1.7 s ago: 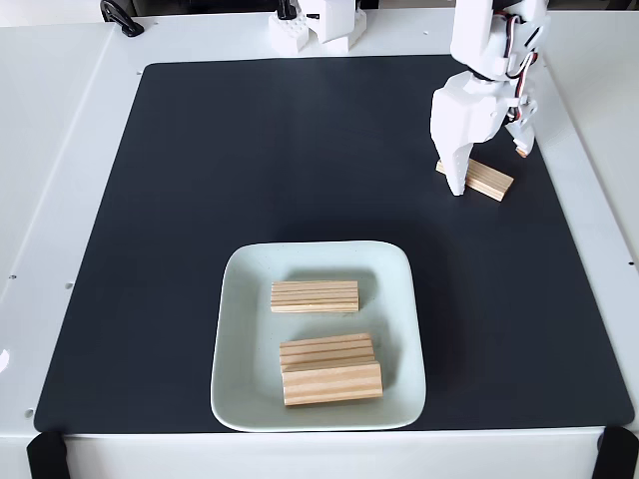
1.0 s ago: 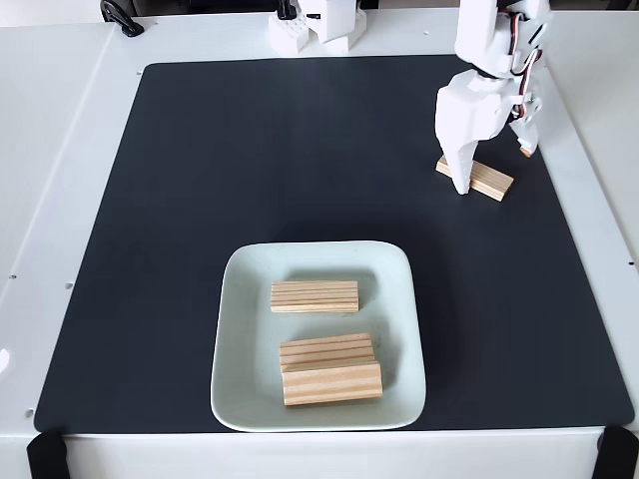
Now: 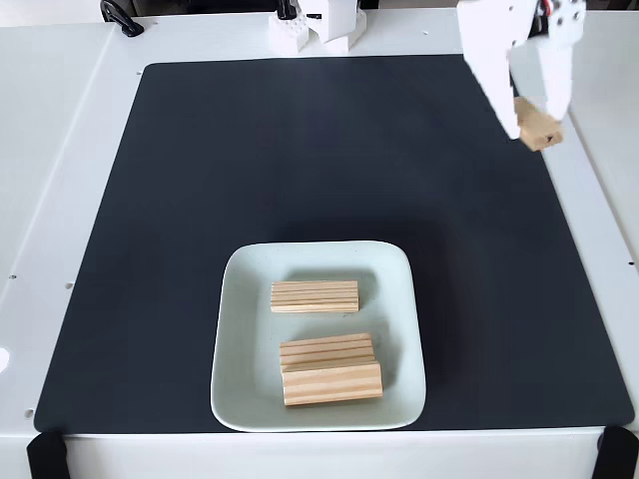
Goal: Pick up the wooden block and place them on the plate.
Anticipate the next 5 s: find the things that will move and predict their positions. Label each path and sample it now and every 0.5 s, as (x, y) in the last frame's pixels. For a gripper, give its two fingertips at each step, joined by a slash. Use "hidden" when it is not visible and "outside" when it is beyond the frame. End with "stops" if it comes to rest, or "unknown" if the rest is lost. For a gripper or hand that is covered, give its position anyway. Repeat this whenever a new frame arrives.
wooden block: (534, 123) (450, 154) (366, 186) (332, 285) (331, 290) (329, 293) (318, 294) (318, 324) stops
gripper: (522, 138)/(543, 133) outside (321, 58)/(313, 27) (315, 290)/(315, 299) (323, 294)/(325, 306) (314, 295)/(315, 307) (302, 295)/(303, 307) (297, 304)/(296, 328) (297, 303)/(296, 348) (302, 276)/(302, 276) (309, 245)/(309, 245)

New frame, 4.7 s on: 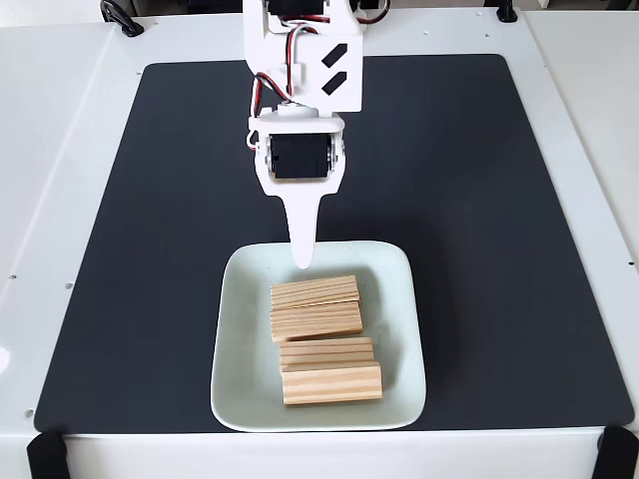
gripper: (303, 267)/(303, 267) (310, 200)/(310, 200) (320, 84)/(320, 84) outside (292, 10)/(292, 10) (299, 93)/(299, 93) (306, 112)/(306, 112) stops

